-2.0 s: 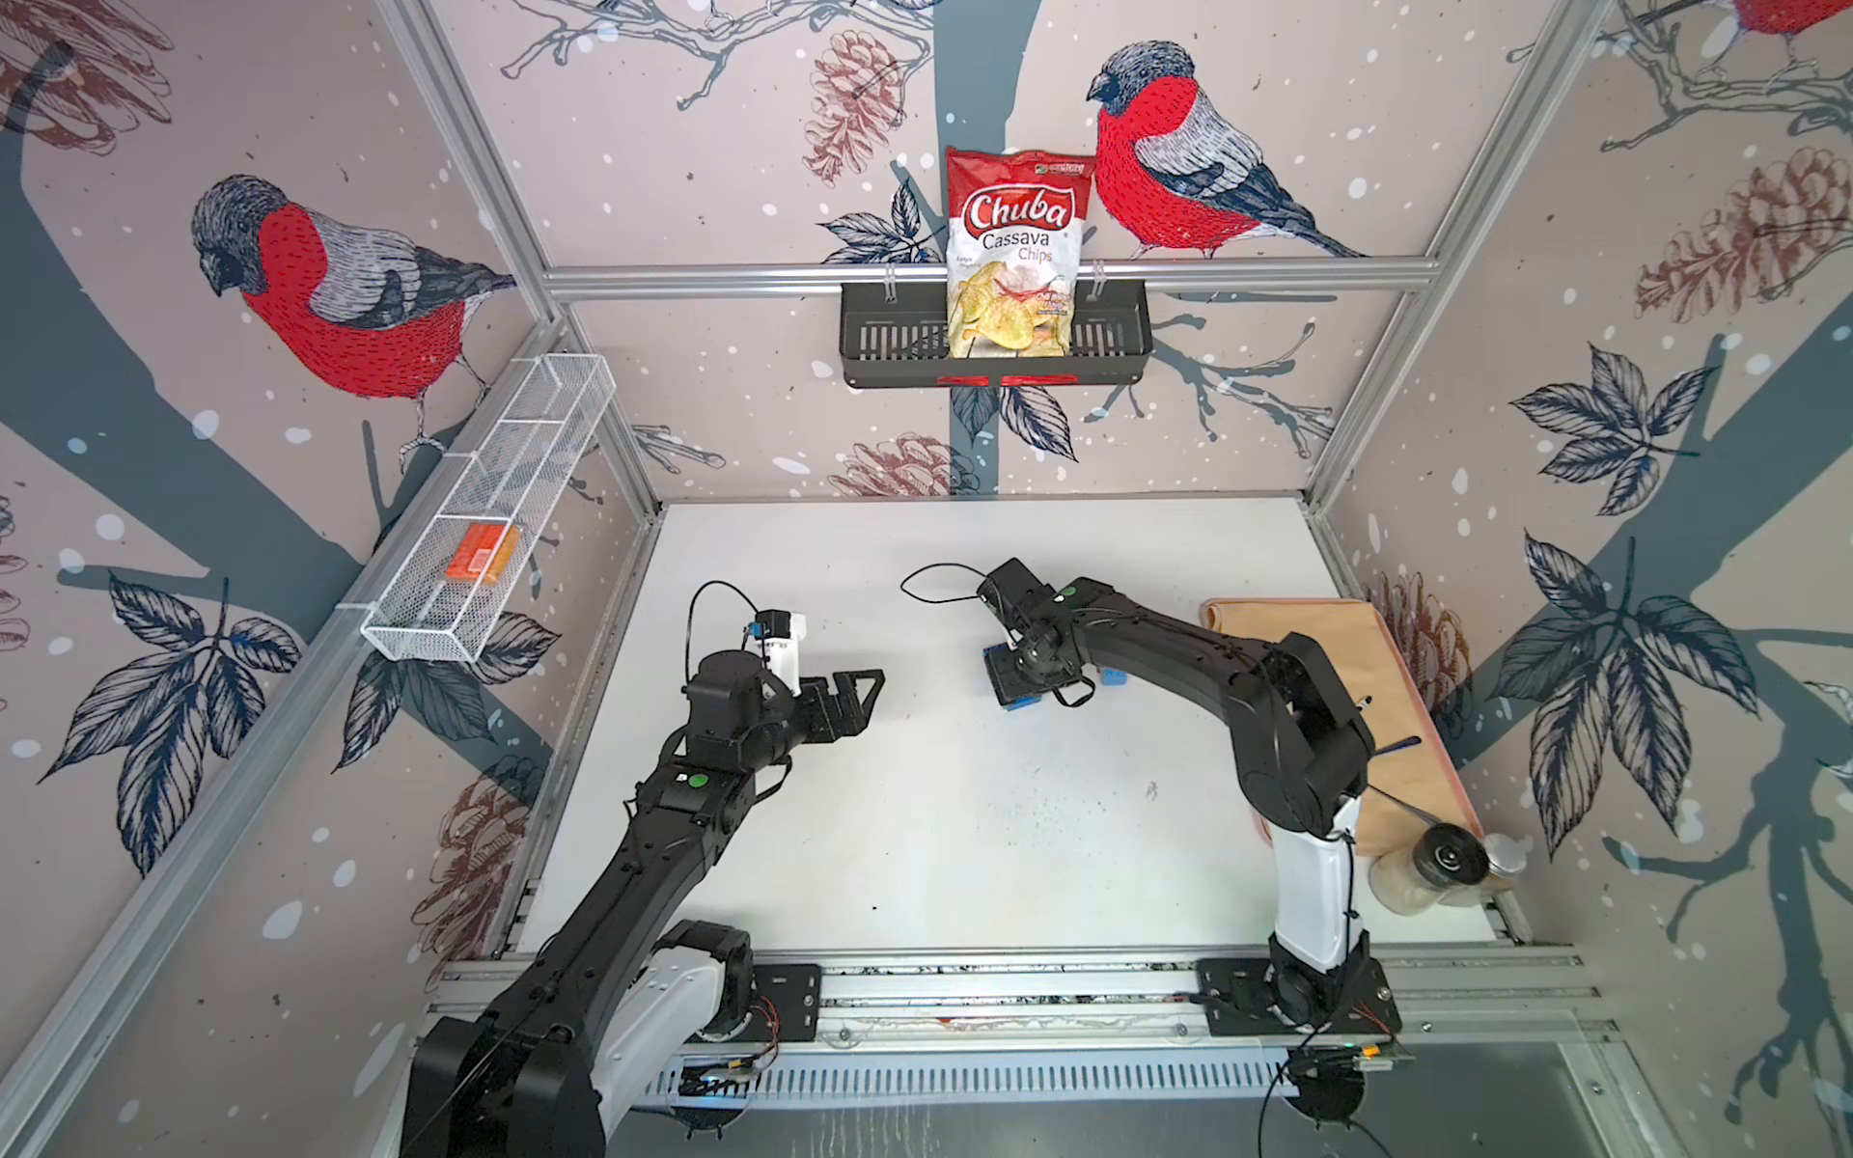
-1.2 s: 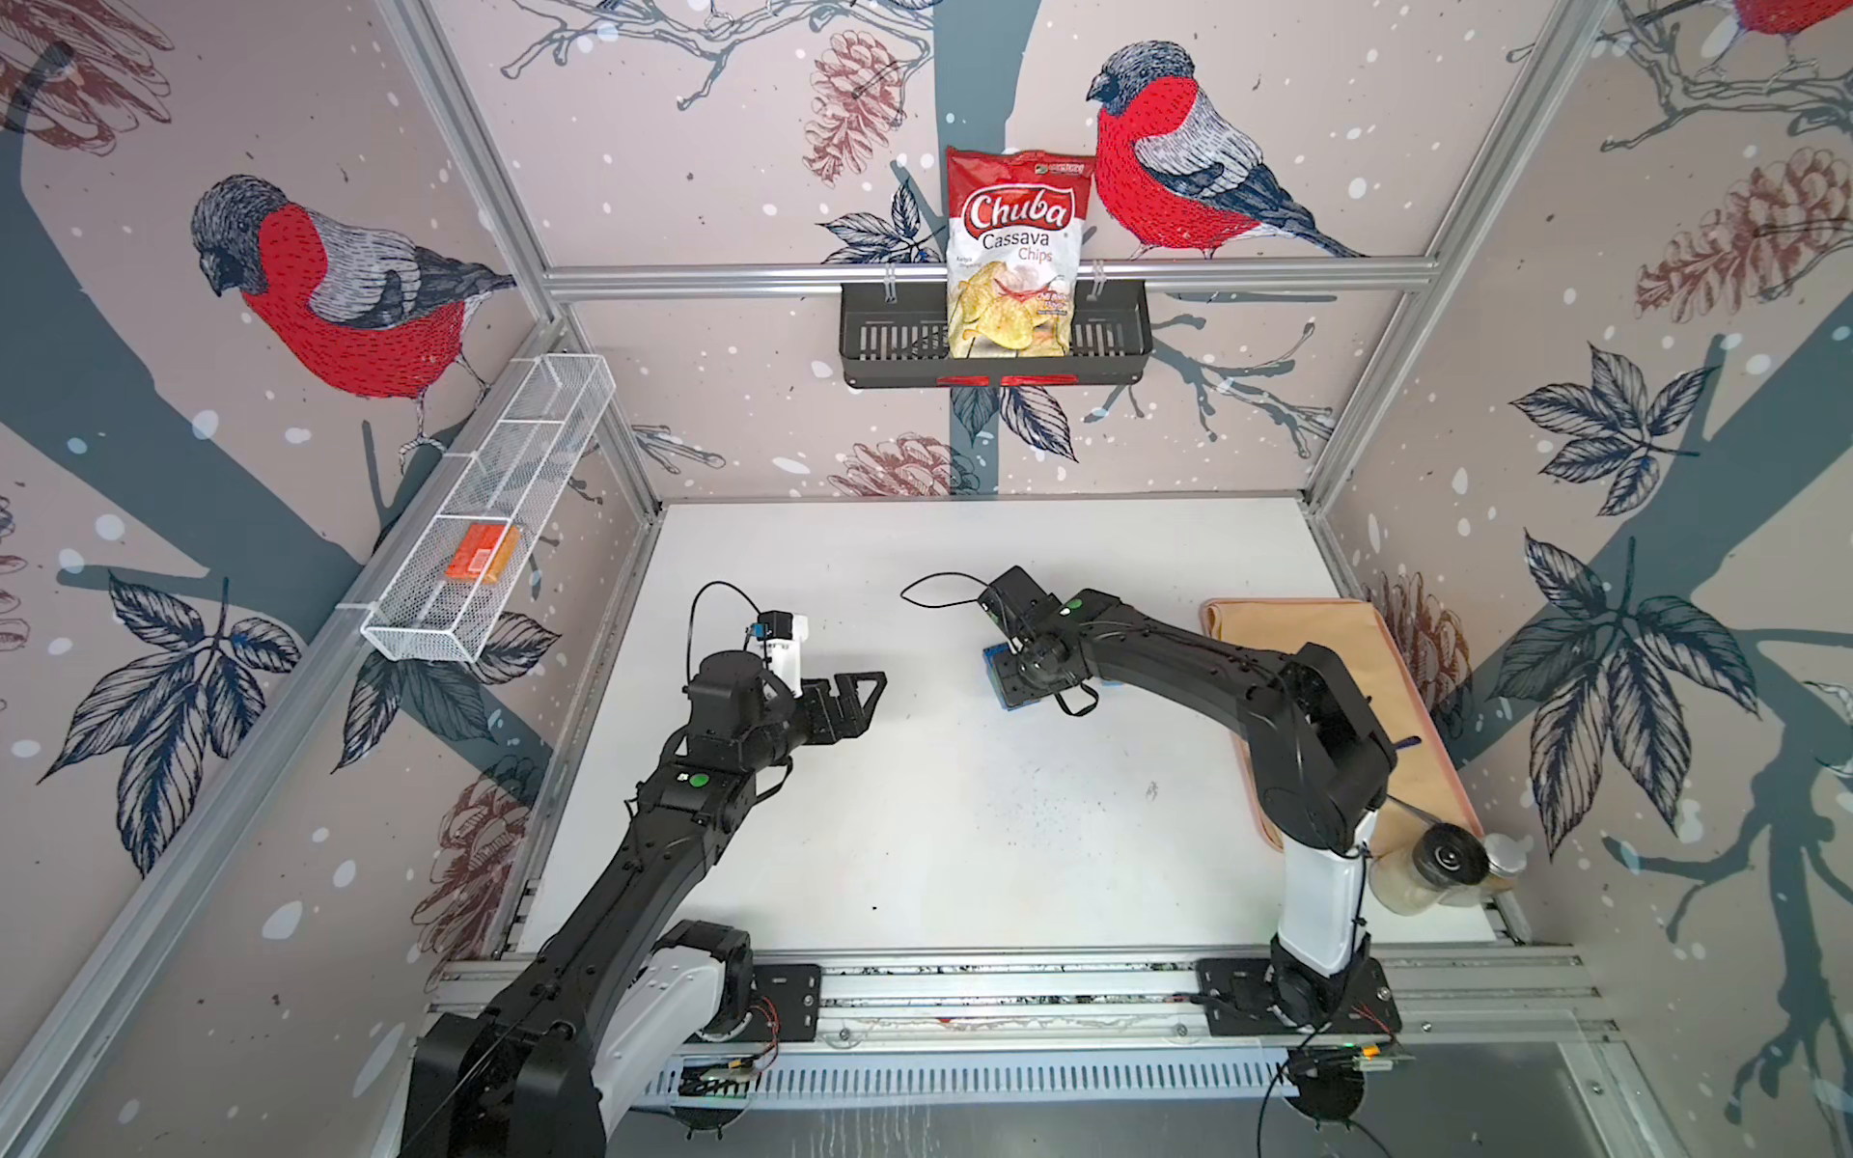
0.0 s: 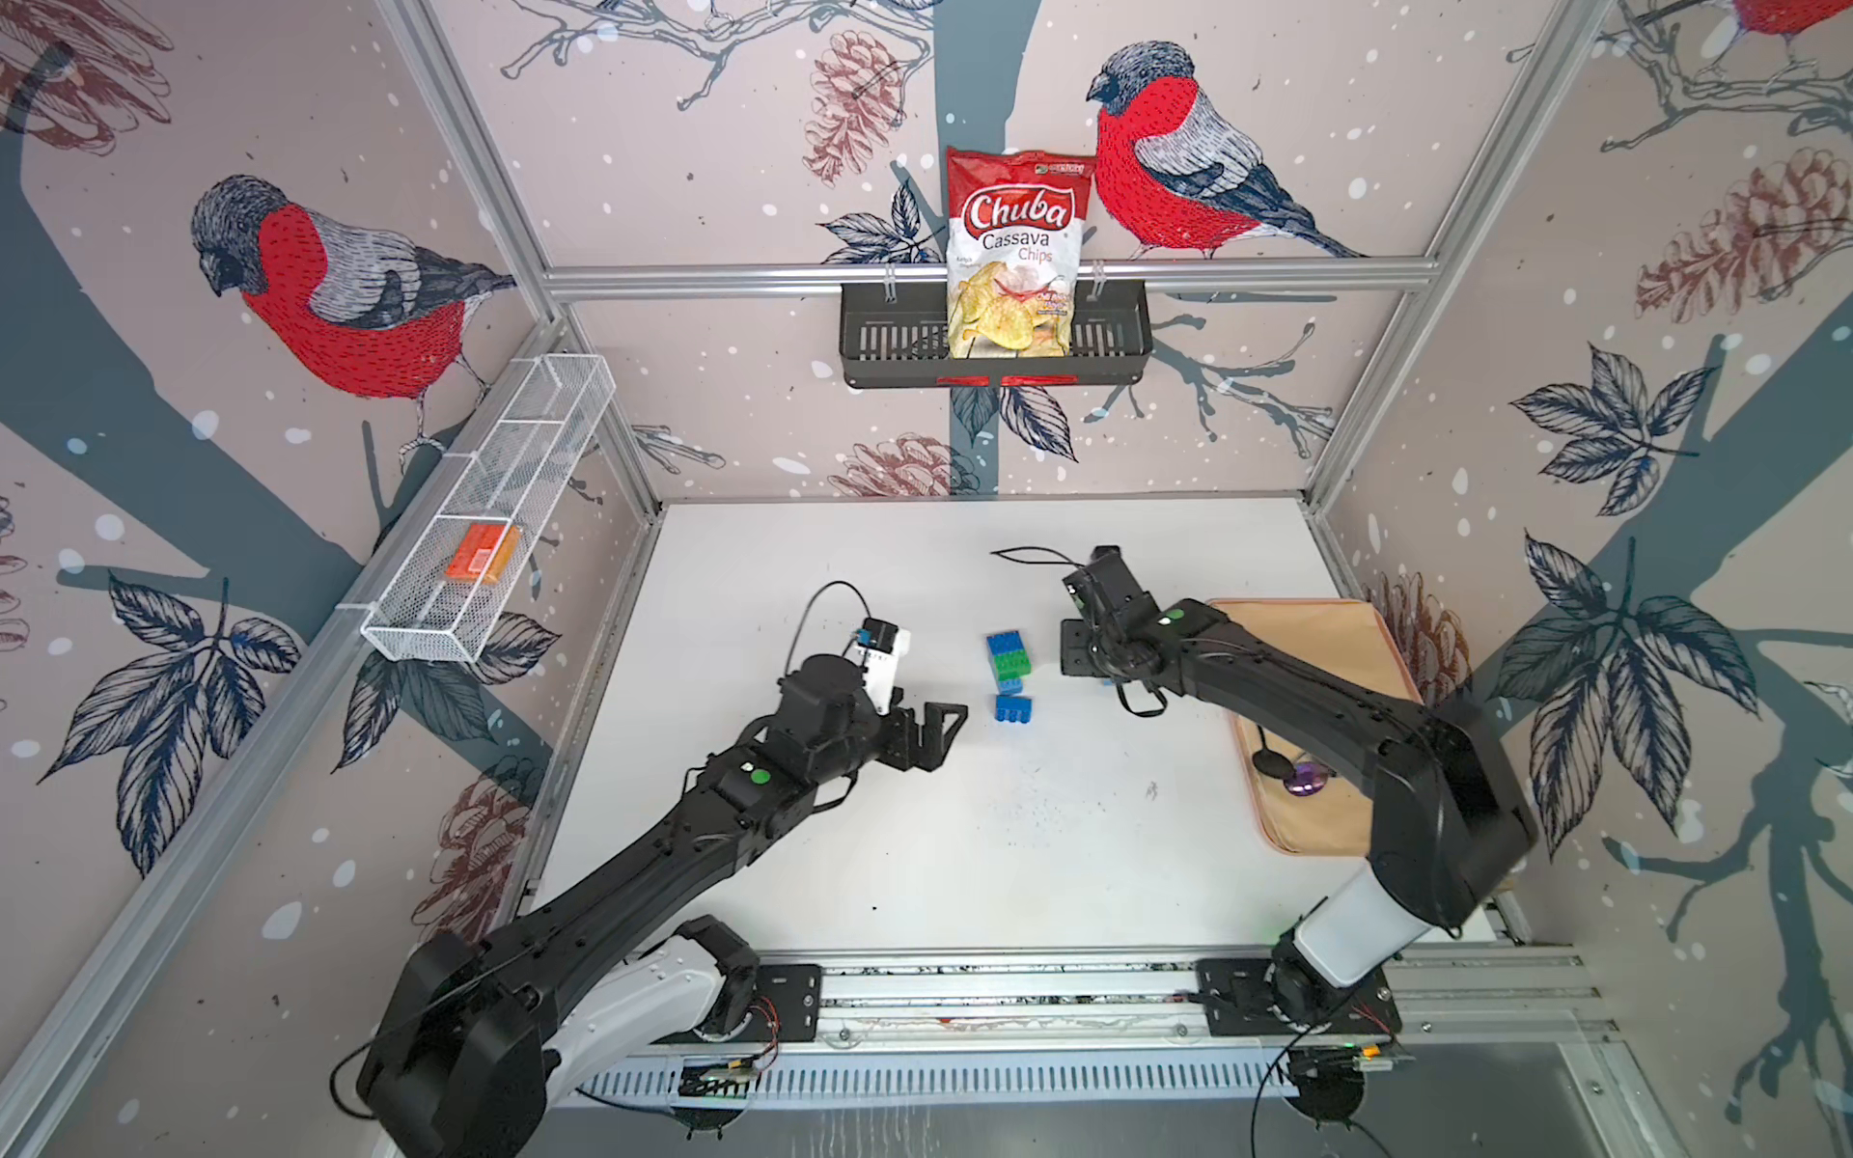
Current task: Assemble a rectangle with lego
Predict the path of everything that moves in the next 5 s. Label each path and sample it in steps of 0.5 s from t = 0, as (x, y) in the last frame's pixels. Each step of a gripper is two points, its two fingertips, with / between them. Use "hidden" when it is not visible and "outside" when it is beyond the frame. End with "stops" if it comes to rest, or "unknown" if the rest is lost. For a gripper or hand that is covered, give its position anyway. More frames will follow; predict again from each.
blue lego brick: (1013, 706) (1013, 706) hidden hidden hidden hidden (973, 837) stops
robot's left gripper: (905, 694)/(965, 712) (967, 710)/(1030, 717) (989, 706)/(1046, 712) (995, 707)/(1024, 711) (995, 740)/(1023, 762) (956, 802)/(976, 835) (965, 819)/(983, 852) (971, 809)/(1001, 867) (882, 672)/(941, 701) (807, 681)/(869, 679) (797, 677)/(860, 671)
robot's right gripper: (1067, 648)/(1109, 649) (1115, 647)/(1156, 658) (1129, 647)/(1167, 661) (1128, 648)/(1166, 662) (1135, 648)/(1173, 662) (1153, 649)/(1193, 666) (1153, 650)/(1192, 667) (1153, 650)/(1193, 667) (1126, 657)/(1173, 678) (1031, 736)/(1079, 765) (986, 793)/(1028, 828)

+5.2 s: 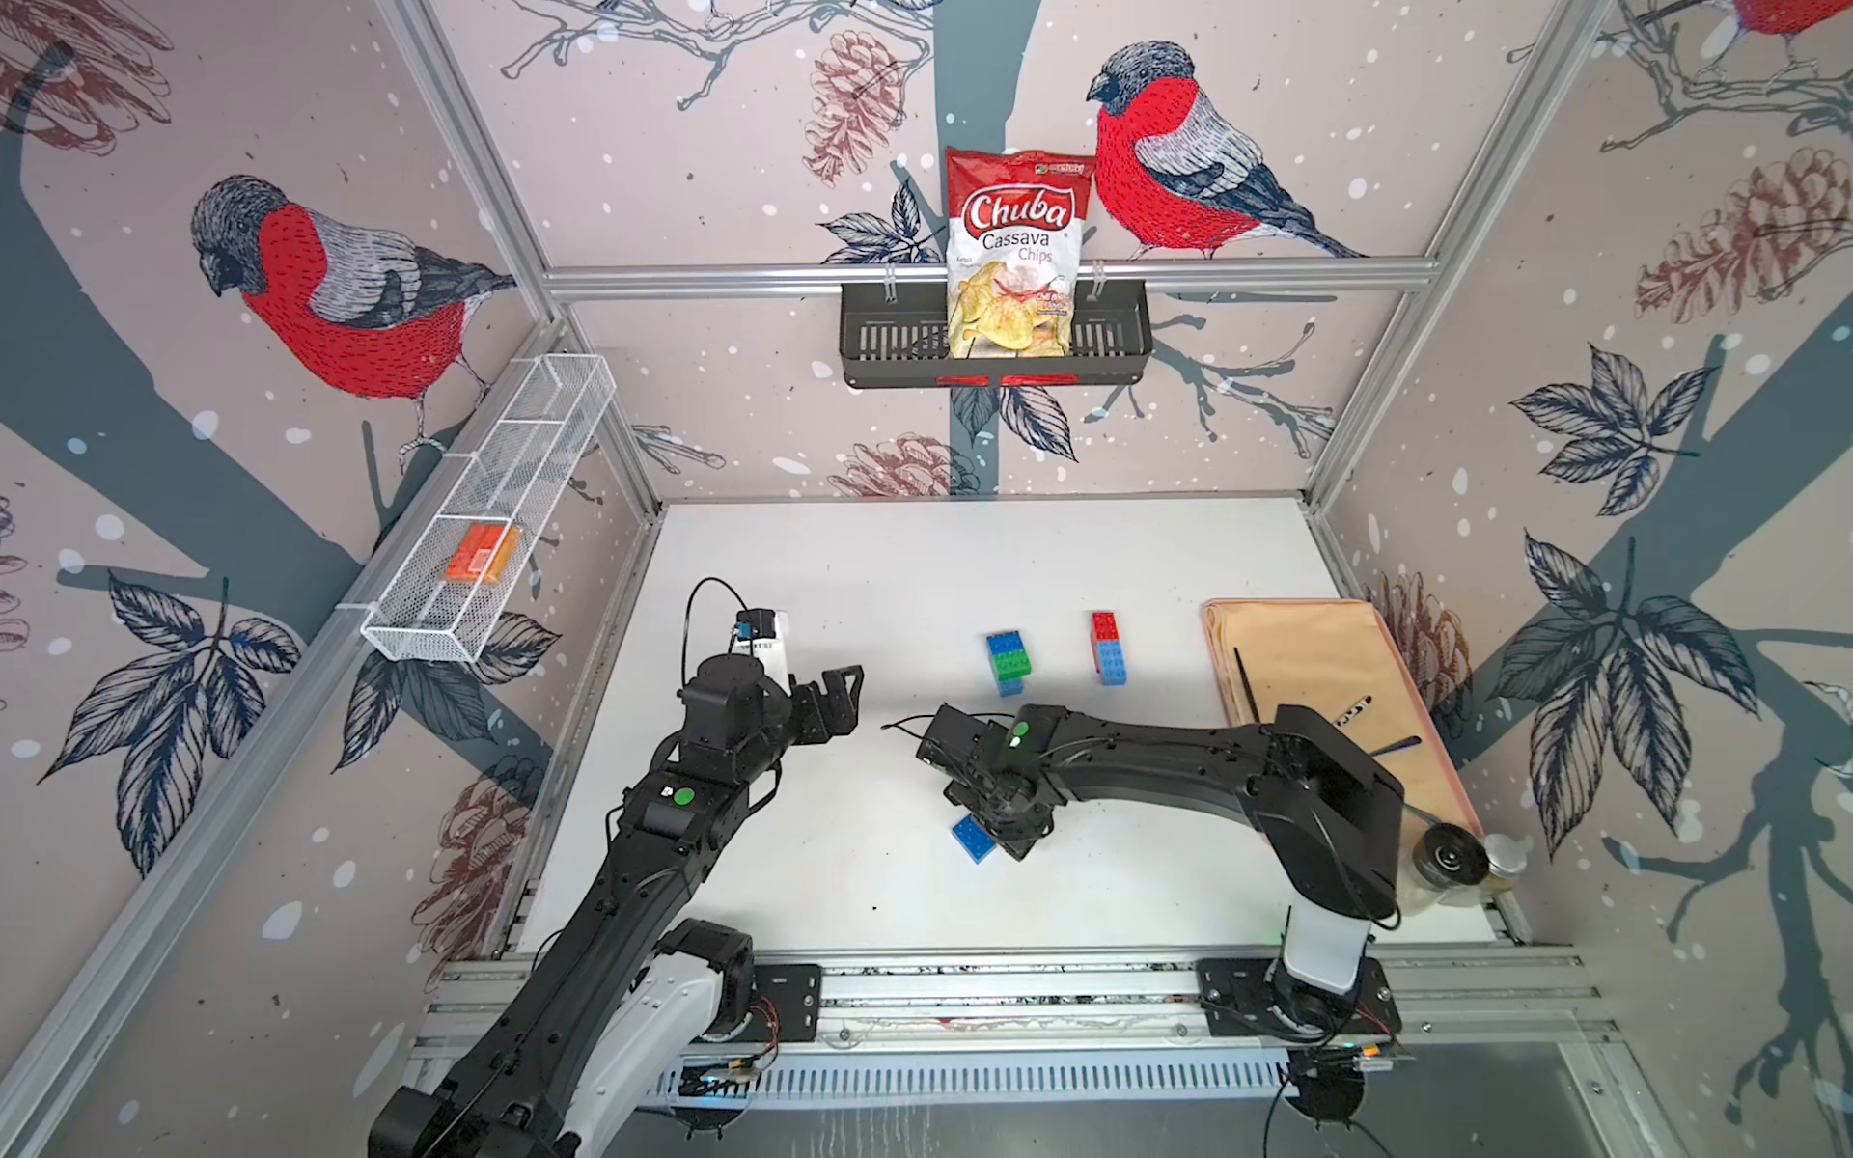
robot's right gripper: (968, 798)/(1010, 835) (959, 808)/(997, 847) (963, 825)/(993, 859) (963, 830)/(986, 856) (1034, 746)/(1067, 762) (1037, 764)/(1067, 748) (1023, 771)/(1061, 745) (1013, 775)/(1053, 752) (1014, 770)/(1051, 751) (1016, 768)/(1051, 750) (1021, 754)/(1052, 741)

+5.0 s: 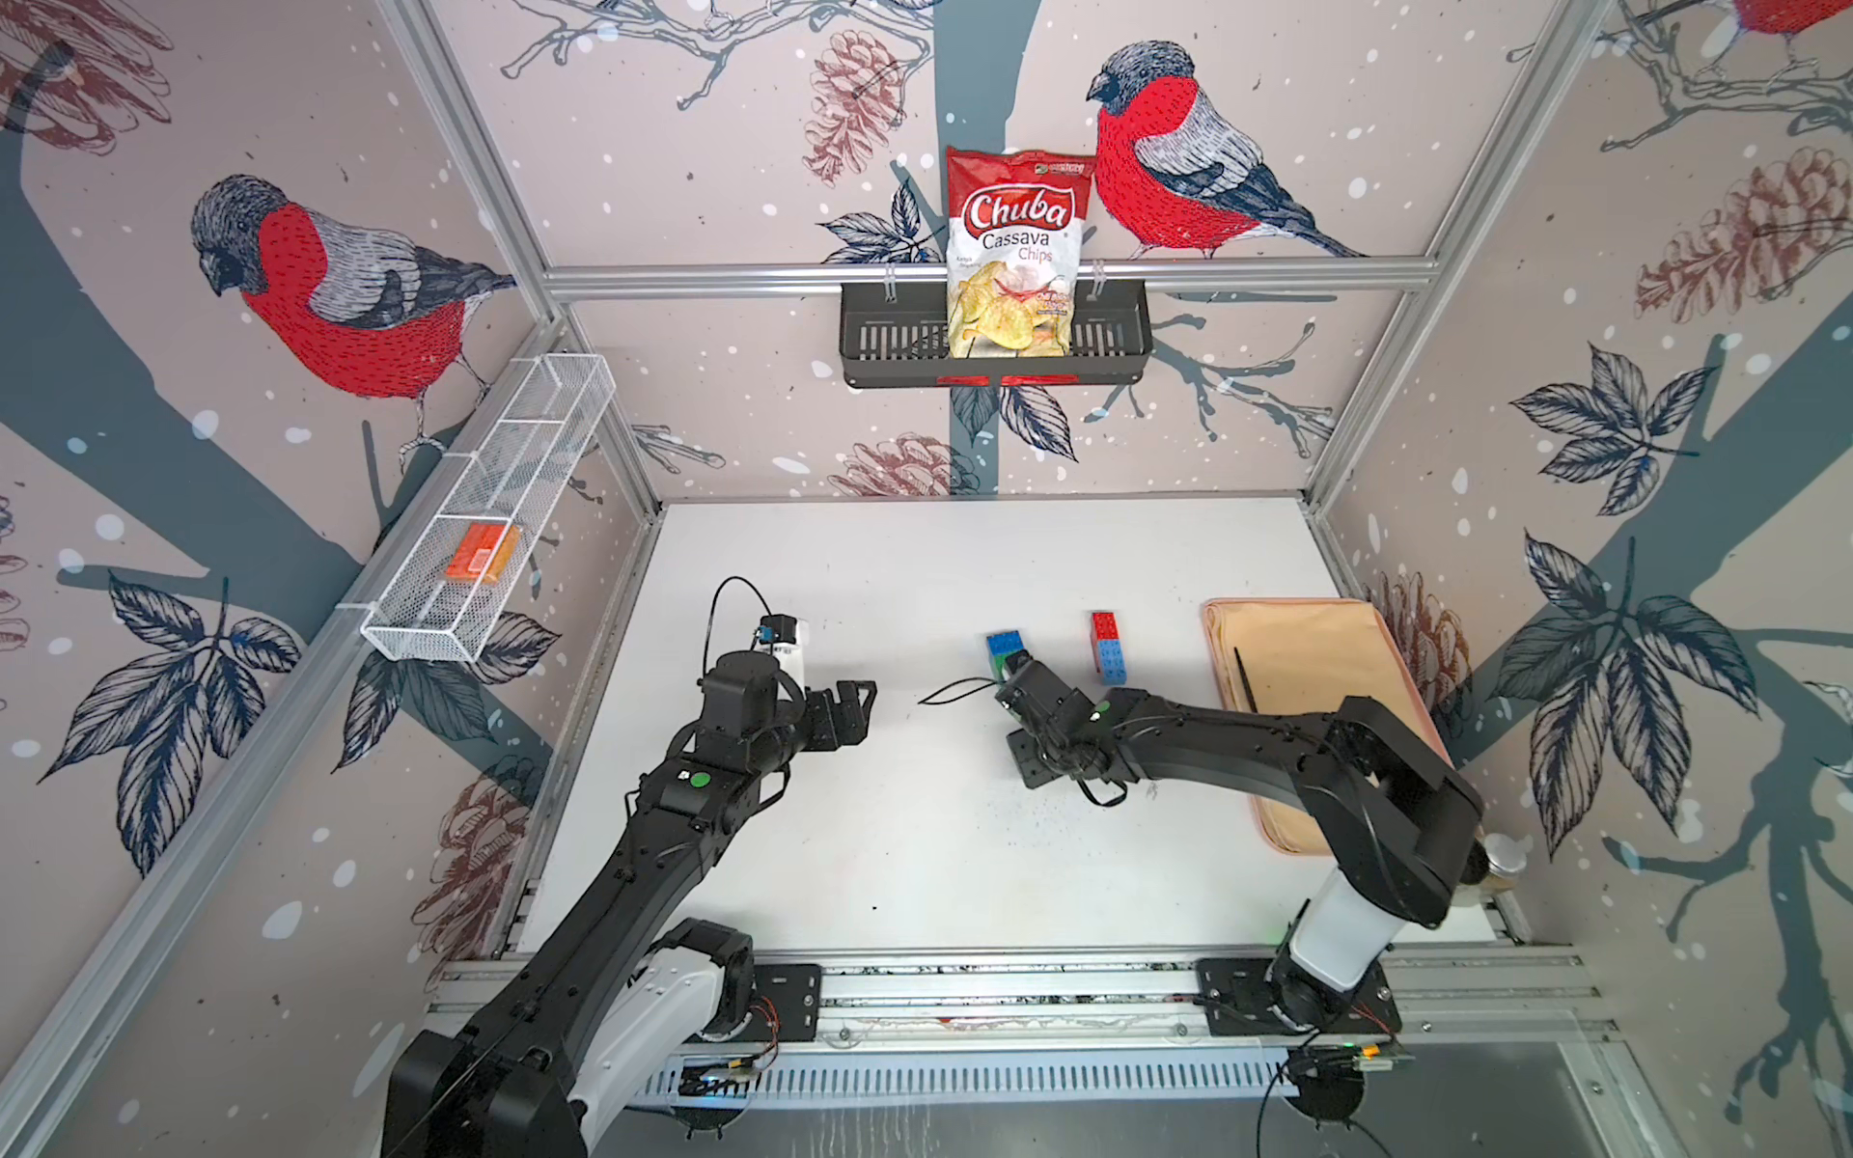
robot's left gripper: (812, 691)/(873, 688) (818, 695)/(877, 693) (829, 692)/(886, 694) (830, 693)/(886, 694) (830, 693)/(887, 694) (830, 694)/(887, 695) (830, 694)/(887, 695) (829, 694)/(886, 694) (877, 698)/(943, 720) (972, 679)/(1039, 675) (988, 675)/(1046, 659)
robot's right gripper: (1021, 754)/(1052, 741) (1007, 690)/(1038, 681) (1002, 685)/(1032, 676) (998, 674)/(1028, 664) (998, 669)/(1027, 659) (996, 667)/(1025, 657) (998, 680)/(1031, 667) (1000, 677)/(1036, 664) (1062, 629)/(1106, 629) (1166, 646)/(1214, 664) (1194, 646)/(1238, 667)

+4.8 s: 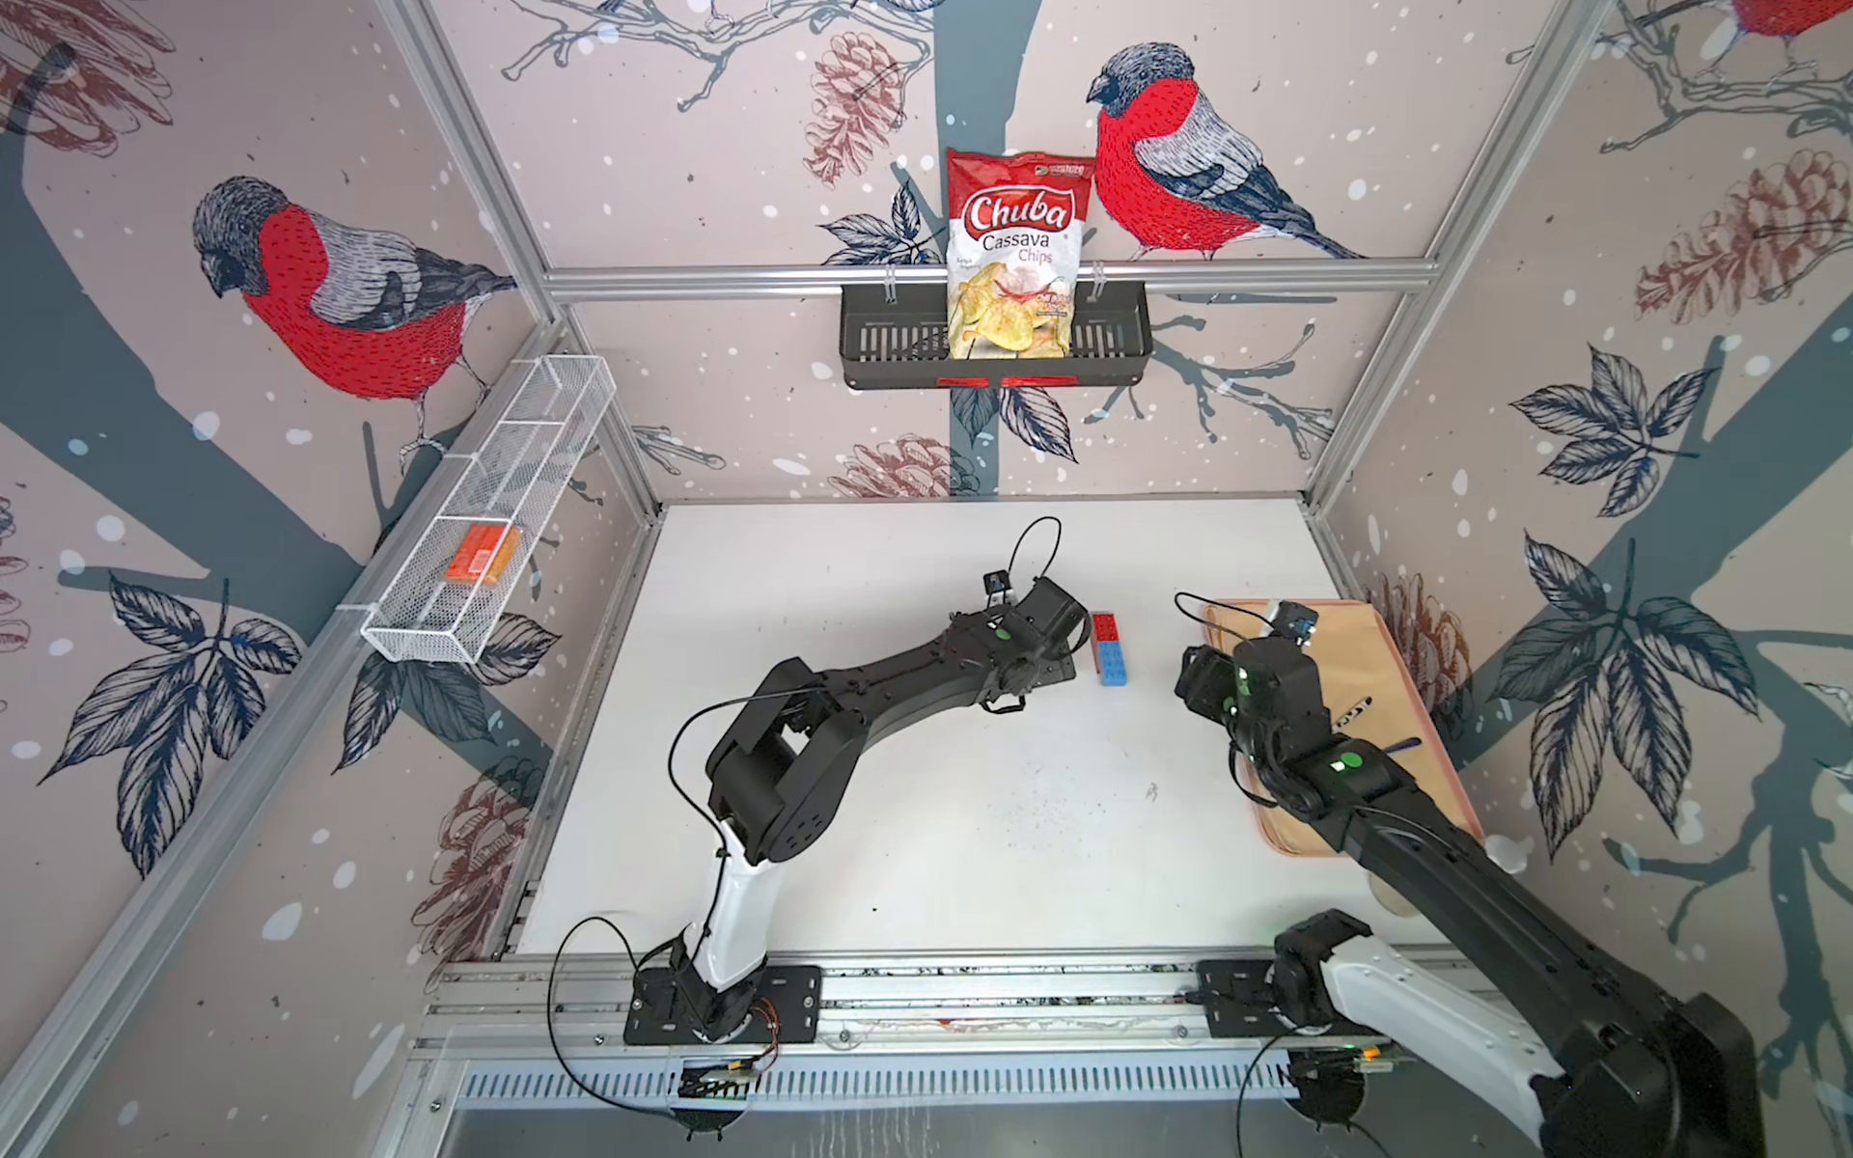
robot's left gripper: (993, 668)/(1054, 653) (994, 672)/(1045, 655) (1002, 678)/(1035, 667) (1013, 680)/(1043, 677) (996, 746)/(1022, 772) (989, 833)/(1012, 864) (996, 865)/(1020, 894) (1003, 794)/(1044, 832) (828, 678)/(894, 679) (813, 695)/(876, 689) (811, 691)/(874, 686)
robot's right gripper: (1189, 651)/(1234, 672) (1189, 650)/(1231, 670) (1185, 649)/(1226, 668) (1182, 652)/(1224, 671) (1214, 649)/(1258, 674) (1223, 650)/(1267, 675) (1214, 655)/(1257, 680) (1202, 649)/(1251, 673) (1084, 724)/(1134, 739) (993, 834)/(1042, 848) (993, 851)/(1042, 869)

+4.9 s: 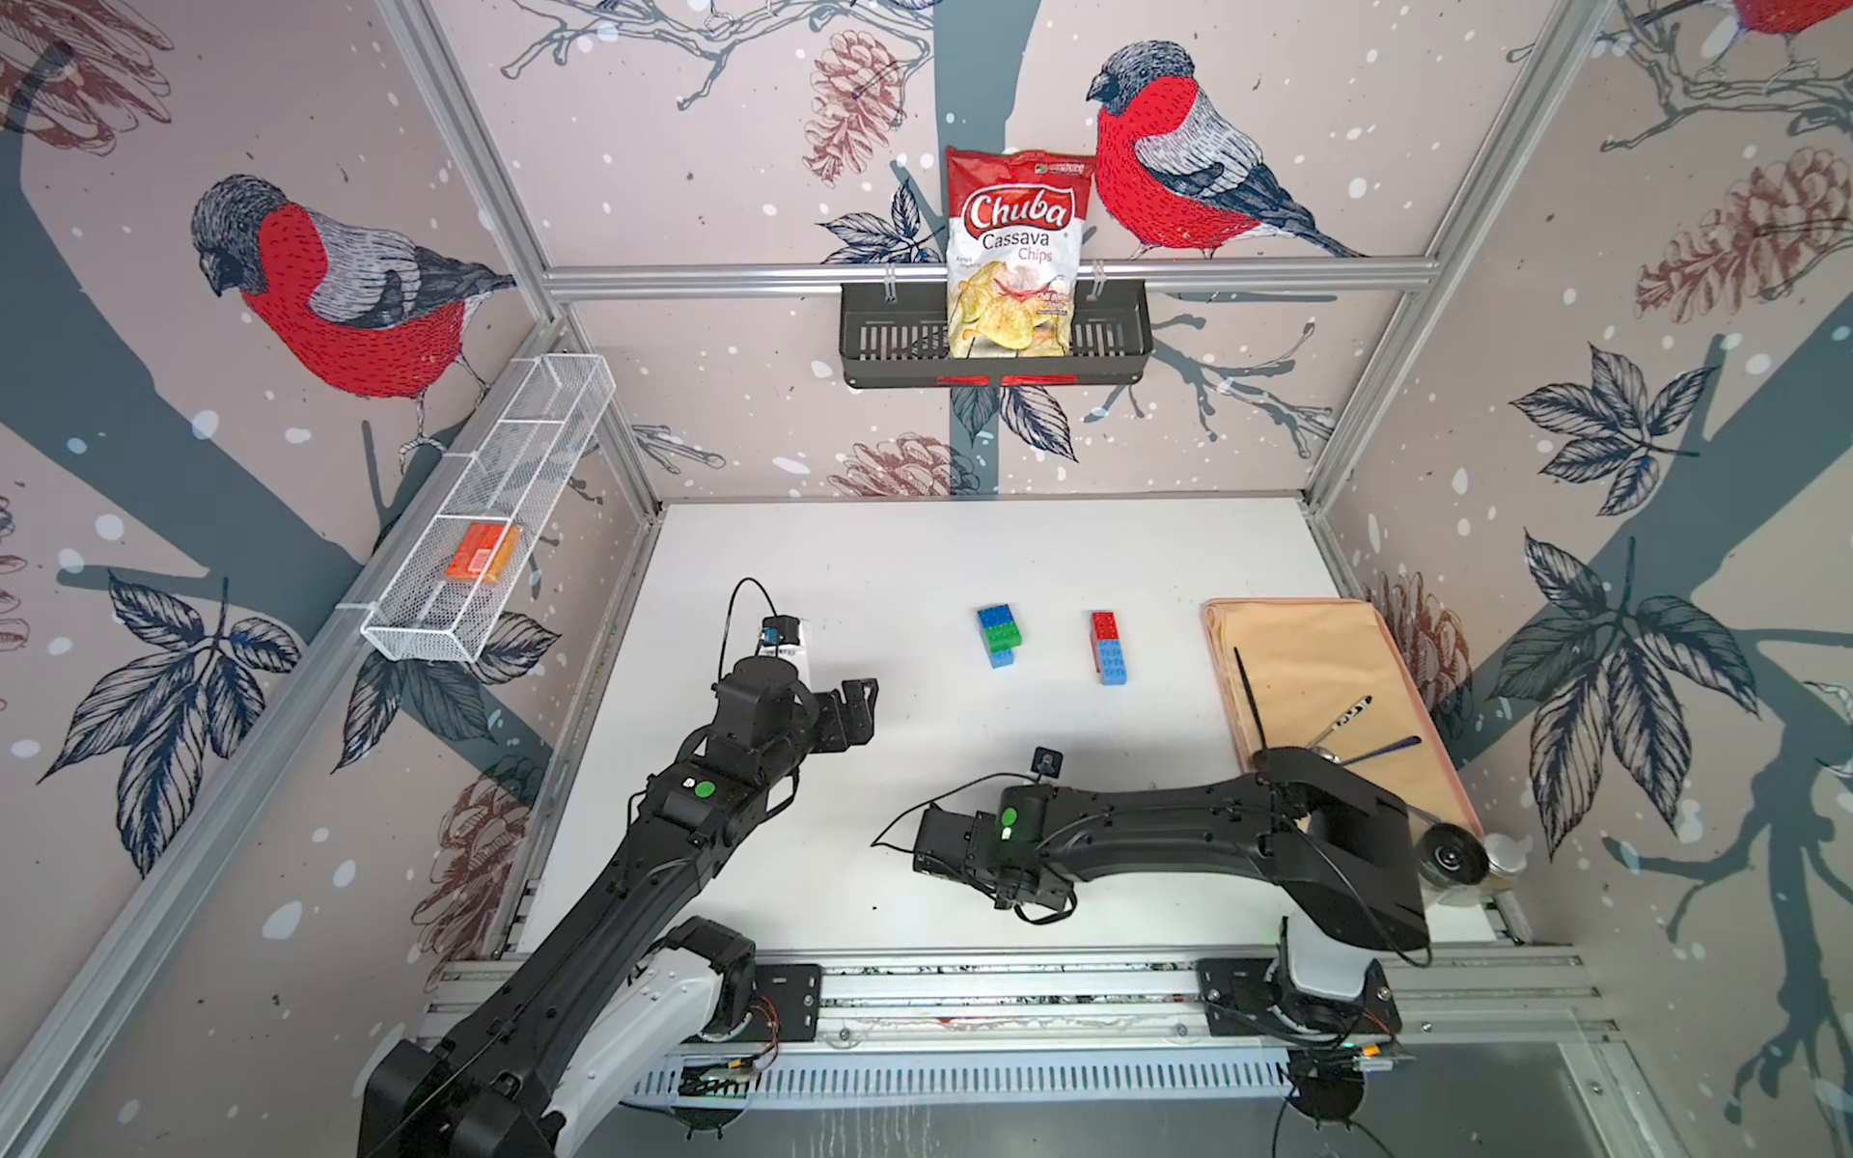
robot's right gripper: (999, 851)/(1047, 869) (990, 855)/(1037, 873) (997, 859)/(1047, 862) (1000, 848)/(1035, 847) (1035, 721)/(1067, 711) (1006, 664)/(1032, 649) (998, 659)/(1023, 644) (993, 645)/(1018, 632) (996, 637)/(1022, 624) stops

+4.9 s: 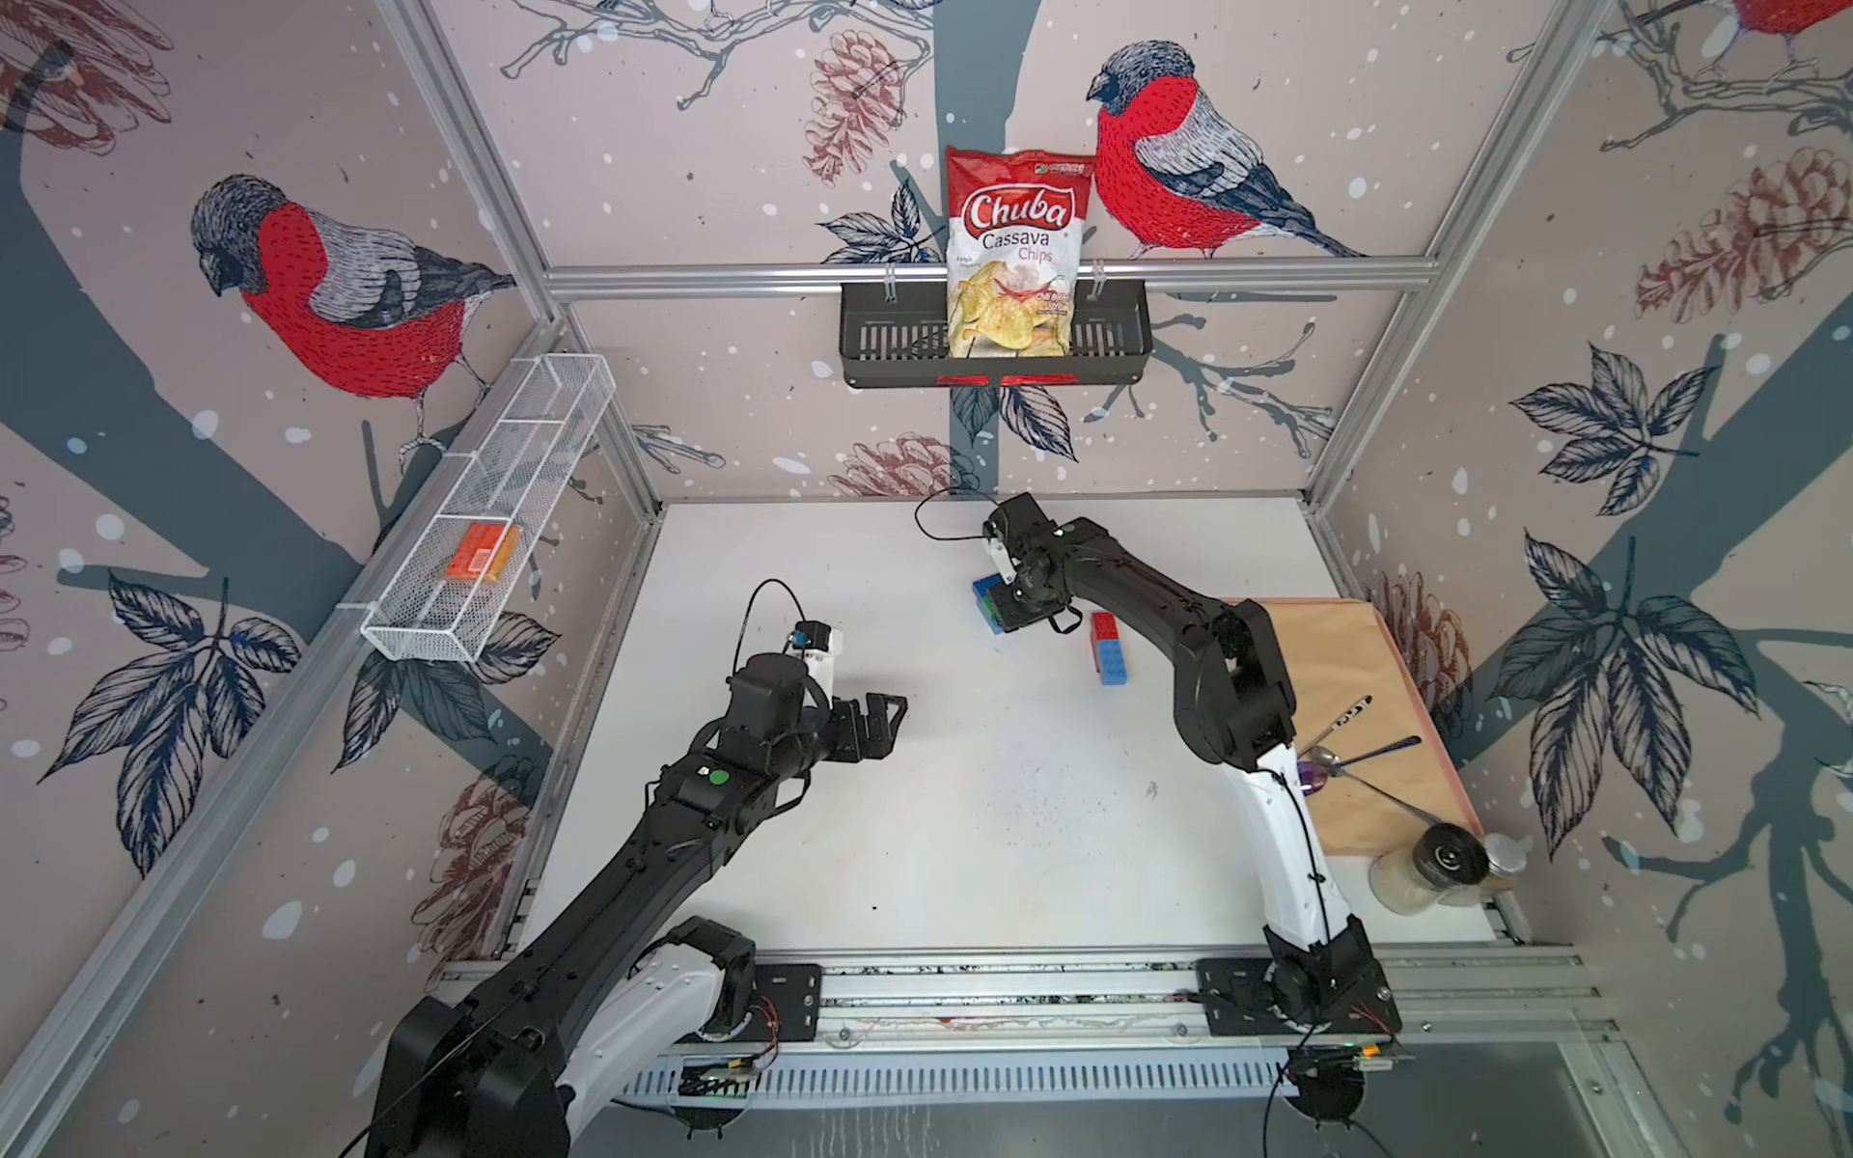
blue and green lego assembly: (996, 602) (993, 599) (989, 595) (985, 595) (983, 632) (979, 666) hidden hidden (987, 663) stops
robot's left gripper: (842, 702)/(903, 704) (841, 703)/(903, 704) (841, 703)/(903, 704) (841, 702)/(902, 704) (841, 702)/(902, 704) (833, 699)/(896, 699) (829, 697)/(893, 698) (828, 699)/(893, 700) (787, 665)/(859, 667) (737, 670)/(810, 666) (731, 656)/(801, 653)
robot's right gripper: (998, 622)/(1024, 612) (992, 624)/(1018, 613) (986, 621)/(1012, 610) (983, 625)/(1008, 614) (988, 657)/(1014, 645) (981, 700)/(1009, 690) (972, 692)/(1004, 692) (963, 679)/(1005, 680) (1080, 593)/(1137, 598) (1252, 632)/(1299, 650) (1223, 654)/(1274, 661)

